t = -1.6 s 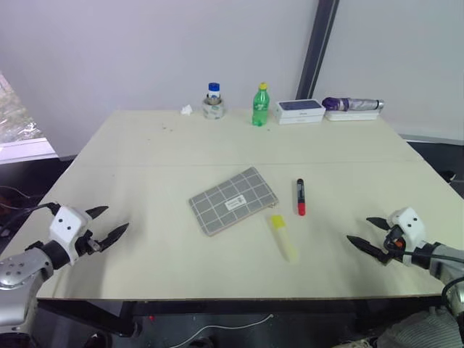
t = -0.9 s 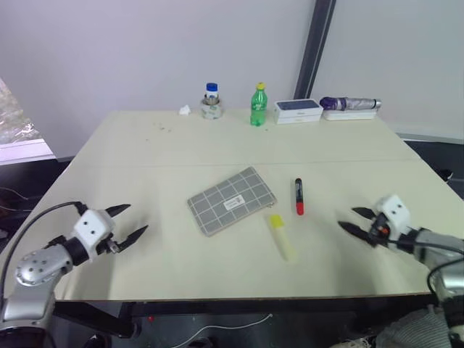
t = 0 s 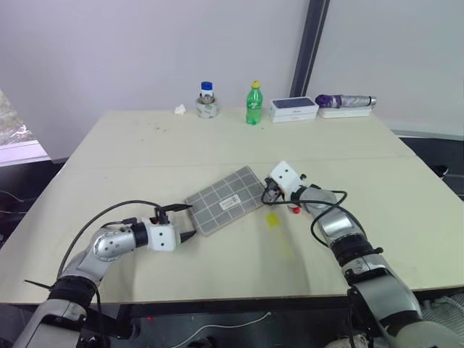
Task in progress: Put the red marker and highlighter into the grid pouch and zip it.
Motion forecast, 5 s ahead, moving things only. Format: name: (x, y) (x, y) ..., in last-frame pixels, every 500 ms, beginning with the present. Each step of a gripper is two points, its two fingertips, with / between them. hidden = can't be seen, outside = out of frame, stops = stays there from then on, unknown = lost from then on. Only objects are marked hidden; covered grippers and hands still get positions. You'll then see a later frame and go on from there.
grey grid pouch: (228, 201) (228, 203) (228, 204) (227, 205) (225, 203) (221, 196) (216, 190) (214, 189) (212, 189) (206, 188) (212, 172)
left gripper: (193, 206)/(196, 231) (198, 209)/(201, 234) (203, 211)/(205, 237) (211, 212)/(211, 236) (215, 217)/(210, 223) (205, 208)/(201, 214) (195, 198)/(192, 204) (193, 196)/(190, 203) (191, 197)/(188, 204) (188, 196)/(186, 203) (187, 180)/(186, 186)
right gripper: (269, 193)/(262, 199) (268, 194)/(262, 200) (267, 195)/(262, 200) (267, 196)/(262, 201) (267, 196)/(262, 201) (267, 189)/(255, 199) (267, 183)/(249, 196) (259, 188)/(245, 196) (253, 193)/(251, 194) (251, 190)/(245, 193) (258, 181)/(241, 190)

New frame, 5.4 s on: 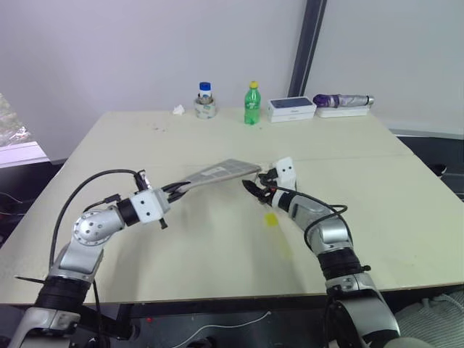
grey grid pouch: (217, 174) (212, 187) (209, 195) (220, 200) (212, 199) (212, 197) (202, 188) (204, 191) (209, 193) (215, 193) (216, 195)
yellow highlighter: (278, 236) (278, 236) (278, 236) (278, 236) (278, 236) (278, 236) (278, 236) (280, 236) (270, 225) (246, 210) (238, 208)
left gripper: (191, 182)/(190, 189) (186, 192)/(185, 199) (194, 202)/(191, 208) (199, 203)/(197, 209) (196, 212)/(193, 218) (199, 211)/(195, 218) (190, 198)/(186, 207) (191, 201)/(187, 210) (192, 204)/(189, 212) (189, 203)/(191, 209) (193, 205)/(193, 211)
right gripper: (257, 175)/(241, 180) (246, 187)/(243, 189) (222, 210)/(219, 212) (205, 220)/(203, 223) (204, 219)/(202, 222) (203, 218)/(196, 238) (248, 206)/(238, 236) (288, 234)/(265, 247) (278, 225)/(267, 231) (257, 212)/(247, 221) (248, 207)/(240, 217)

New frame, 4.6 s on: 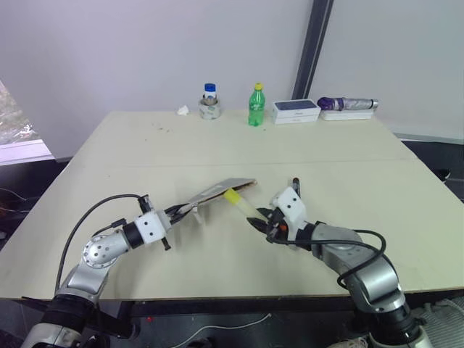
grey grid pouch: (216, 192) (216, 195) (216, 199) (216, 203) (216, 207) (218, 204) (219, 203) (219, 203) (221, 202) (223, 201) (228, 206)
yellow highlighter: (245, 207) (237, 208) (228, 208) (221, 209) hidden hidden hidden hidden hidden hidden hidden
red-capped marker: (296, 195) (296, 195) (296, 195) (296, 195) (296, 195) (296, 195) (296, 195) (295, 192) (287, 188) (271, 216) (257, 212)
left gripper: (190, 203)/(191, 209) (194, 206)/(193, 212) (197, 209)/(196, 215) (200, 212)/(197, 218) (201, 215)/(198, 222) (197, 215)/(195, 221) (199, 214)/(196, 221) (199, 214)/(197, 220) (201, 212)/(198, 219) (204, 211)/(201, 218) (210, 216)/(205, 223)
right gripper: (256, 209)/(246, 218) (246, 207)/(239, 216) (235, 205)/(231, 215) (226, 203)/(222, 214) (230, 199)/(215, 221) (265, 192)/(253, 218) (303, 192)/(289, 195) (299, 199)/(283, 203) (299, 199)/(292, 203) (288, 221)/(283, 229) (270, 208)/(268, 217)

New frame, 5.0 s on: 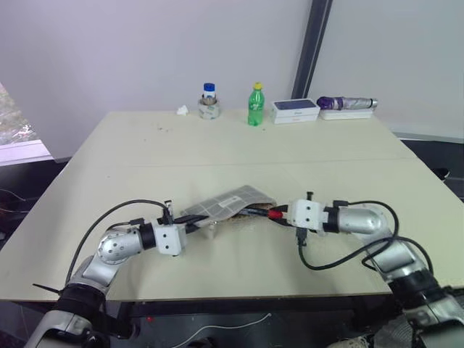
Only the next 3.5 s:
grey grid pouch: (228, 206) (230, 207) (233, 207) (236, 200) (239, 199) (237, 205) (235, 211) (232, 214)
red-capped marker: (257, 212) (239, 212) (226, 211) (233, 203) hidden hidden hidden hidden
left gripper: (210, 216)/(205, 223) (210, 218)/(206, 226) (212, 218)/(208, 225) (219, 207)/(215, 214) (223, 207)/(218, 214) (213, 207)/(212, 223) (201, 208)/(204, 235) (191, 204)/(200, 239)
right gripper: (270, 208)/(268, 217) (258, 196)/(255, 219) (249, 195)/(245, 228) (254, 240)/(242, 265) (216, 217)/(206, 231) (238, 220)/(232, 229) (268, 217)/(260, 231) (282, 217)/(271, 240)

